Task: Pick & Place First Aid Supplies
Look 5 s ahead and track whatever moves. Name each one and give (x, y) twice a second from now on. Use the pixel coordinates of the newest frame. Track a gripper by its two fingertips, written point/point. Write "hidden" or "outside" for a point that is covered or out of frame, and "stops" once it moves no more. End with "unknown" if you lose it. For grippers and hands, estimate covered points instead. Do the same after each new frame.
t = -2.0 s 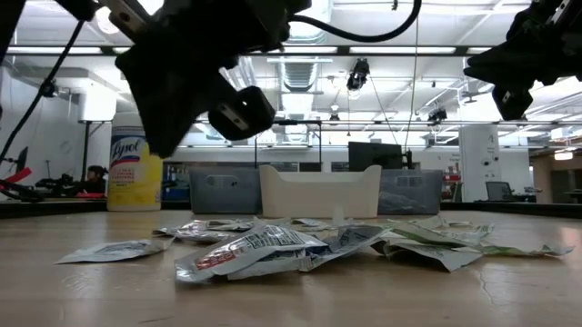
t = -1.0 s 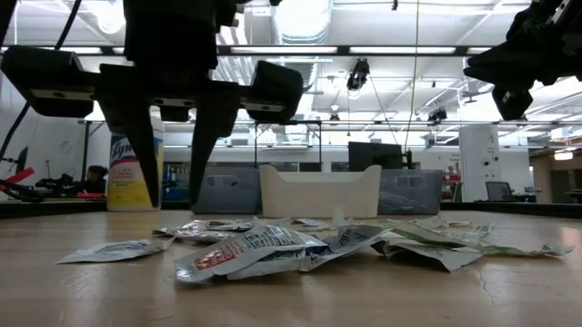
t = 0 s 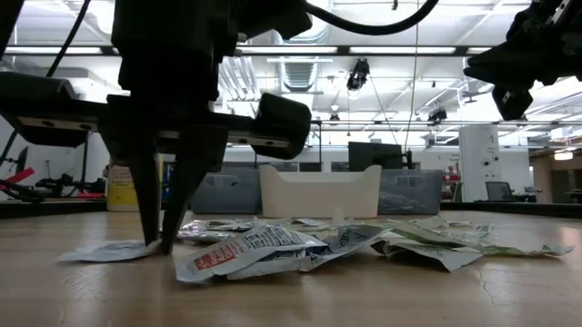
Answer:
white sachet with blue print: (113, 251) (83, 247) (87, 213) (209, 168) (330, 122) (348, 122) (325, 132) (309, 139) hidden hidden hidden
robot's left gripper: (154, 257)/(148, 257) (127, 246)/(127, 246) (129, 213)/(129, 213) (207, 151)/(207, 151) (352, 114)/(352, 114) (351, 115)/(351, 115) (315, 127)/(315, 127) (306, 154)/(306, 154) (305, 182)/(305, 182) (306, 184)/(306, 184) (308, 171)/(314, 170)

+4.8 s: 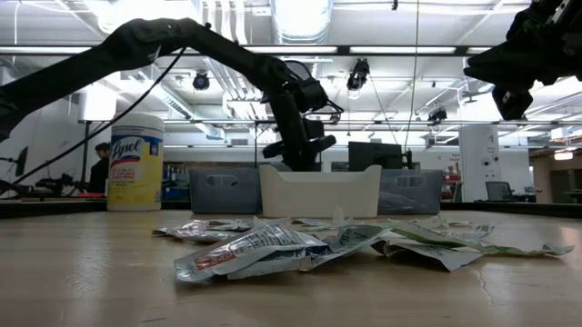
blue and white wipe packet: (353, 238) (353, 238) (353, 238) (353, 238) (353, 238) (353, 238) (353, 239) (353, 240) (349, 241) (342, 221) (335, 193)
silver packet with red label: (244, 252) (244, 252) (244, 252) (244, 252) (244, 252) (243, 252) (238, 254) (234, 256) stops
white square wipe packet: (438, 255) (438, 255) (438, 255) (438, 255) (438, 255) (440, 255) (447, 256) (455, 257) stops
robot's left gripper: (307, 181)/(312, 182) (291, 141)/(294, 138) (279, 85)/(274, 78) (312, 133)/(299, 128) (346, 166)/(328, 166) (383, 205)/(365, 210) (374, 219)/(354, 224) (366, 258)/(352, 261) (357, 254)/(356, 255) (346, 218)/(346, 218) (359, 160)/(359, 160)

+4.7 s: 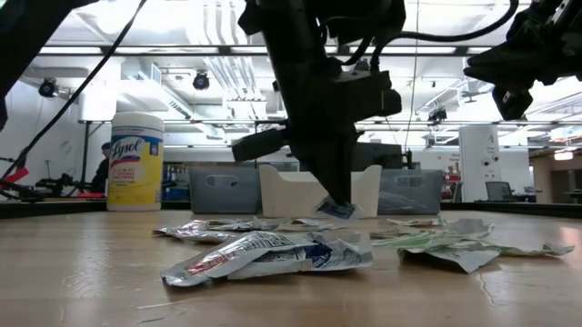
blue and white wipe packet: (338, 209) (333, 182) (329, 155) (325, 134) hidden hidden hidden hidden hidden hidden hidden
robot's left gripper: (344, 203)/(343, 203) (374, 126)/(374, 126) (358, 110)/(358, 110) (317, 140)/(317, 140) (310, 176)/(310, 176) (312, 176)/(312, 176) (313, 168)/(313, 170) (338, 89)/(337, 86) (366, 45)/(365, 38) (376, 69)/(372, 58) (349, 133)/(340, 125)

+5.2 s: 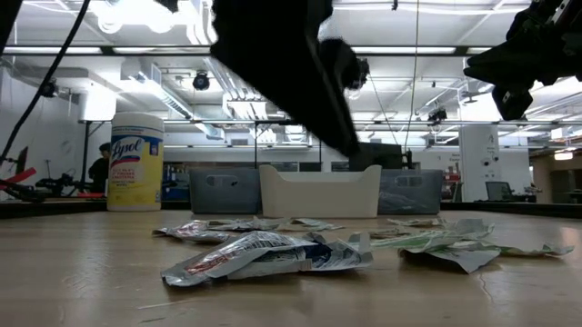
blue and white wipe packet: (330, 253) (323, 251) (321, 250) (310, 236) (368, 116) (359, 110) (329, 140) (298, 170) hidden hidden hidden
silver packet with red label: (233, 256) (221, 257) (216, 257) stops
silver foil packet: (216, 256) (206, 256) stops
robot's left gripper: (352, 147)/(342, 140) (327, 247)/(314, 251) (329, 245)/(322, 249) (314, 243)/(314, 243) (362, 99)/(362, 99) (369, 80)/(369, 80) (326, 116)/(326, 116) (297, 166)/(297, 166) (293, 180)/(294, 181) (304, 160)/(307, 161) (360, 94)/(359, 91)

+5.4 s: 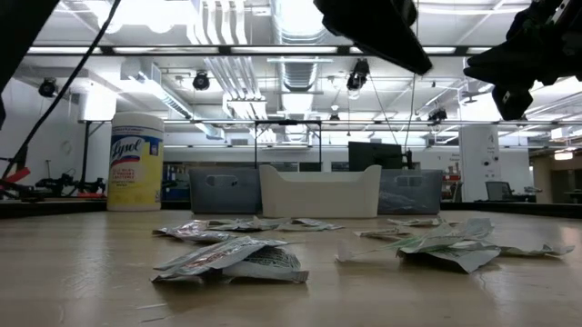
silver packet with red label: (216, 257) (216, 257) (216, 257) (216, 260) (222, 263) (242, 263) stops
silver foil packet: (202, 255) (202, 255) (202, 255) (197, 256) (187, 258) (166, 261) stops
white packet with dark green text: (265, 264) (265, 264) (265, 264) (268, 265) (273, 265) (283, 263) stops
white square wipe packet: (458, 257) (458, 257) (458, 257) (408, 251) (365, 245) (354, 242) (347, 241) (343, 238) (340, 237) stops
green and white packet: (438, 238) (438, 238) (438, 238) (391, 237) (348, 237) (325, 236) (316, 235) (311, 234) (308, 233) stops
robot's left gripper: (422, 68)/(417, 64) (435, 126)/(429, 125) (443, 198)/(438, 201) (414, 261)/(408, 269) (324, 262)/(318, 269) (354, 231)/(352, 235) (332, 235)/(329, 240) (329, 230)/(327, 235) (335, 222)/(333, 227) (315, 218)/(313, 224) (313, 206)/(313, 212)

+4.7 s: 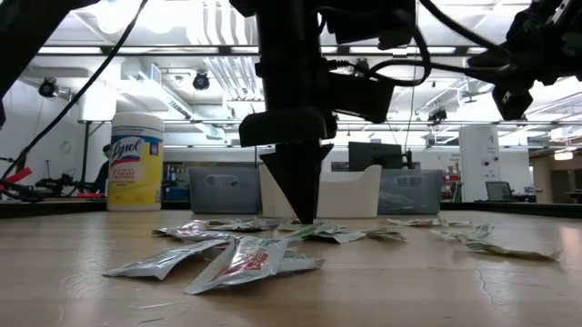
white square wipe packet: (338, 236) (338, 236) (337, 236) (336, 236) (342, 198) (353, 135) (396, 91) (433, 89) (404, 140) (387, 127) (387, 27)
robot's left gripper: (310, 219)/(307, 224) (341, 190)/(340, 194) (358, 208)/(354, 211) (348, 235)/(346, 239) (342, 249)/(341, 249) (357, 173)/(357, 173) (402, 91)/(402, 91) (452, 45)/(452, 45) (431, 98)/(431, 98) (434, 63)/(434, 63) outside

